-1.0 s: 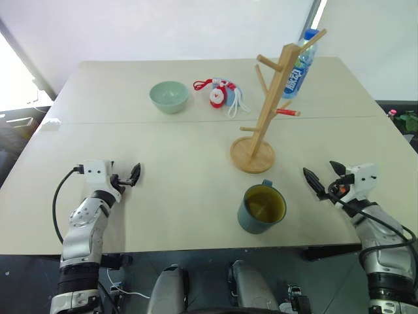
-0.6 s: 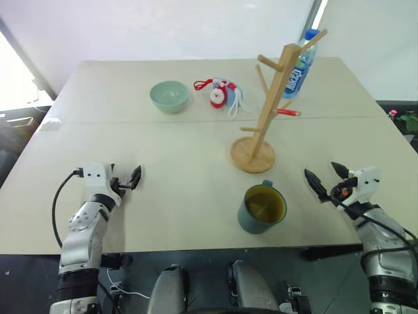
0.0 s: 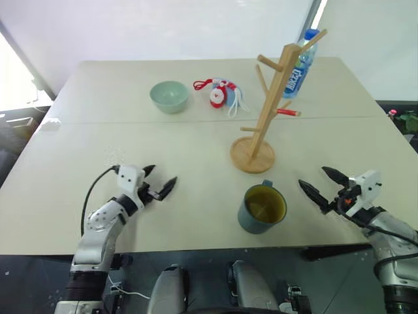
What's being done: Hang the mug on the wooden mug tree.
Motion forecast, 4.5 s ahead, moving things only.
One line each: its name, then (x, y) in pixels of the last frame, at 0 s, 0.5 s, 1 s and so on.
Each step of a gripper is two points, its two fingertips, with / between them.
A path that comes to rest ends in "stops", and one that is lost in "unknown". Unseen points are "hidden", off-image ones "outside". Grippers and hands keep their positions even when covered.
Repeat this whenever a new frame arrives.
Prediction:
blue mug with yellow interior: (262, 208) (262, 208) (262, 208) (261, 209) (260, 210) (263, 197) (299, 169) (291, 141) (279, 135) (270, 135)
left gripper: (156, 165)/(177, 177) (178, 179)/(195, 199) (189, 184)/(204, 209) (191, 184)/(206, 209) (193, 184)/(207, 209) (193, 183)/(207, 207) (208, 159)/(223, 186) (213, 151)/(227, 179) (214, 139)/(229, 170) (215, 132)/(231, 163)
right gripper: (298, 180)/(321, 167) (274, 189)/(290, 170) (263, 192)/(275, 171) (257, 193)/(268, 171) (254, 192)/(262, 173) (259, 190)/(261, 183) (306, 158)/(311, 150) (300, 126)/(304, 119) (287, 119)/(291, 113) (278, 118)/(281, 112)

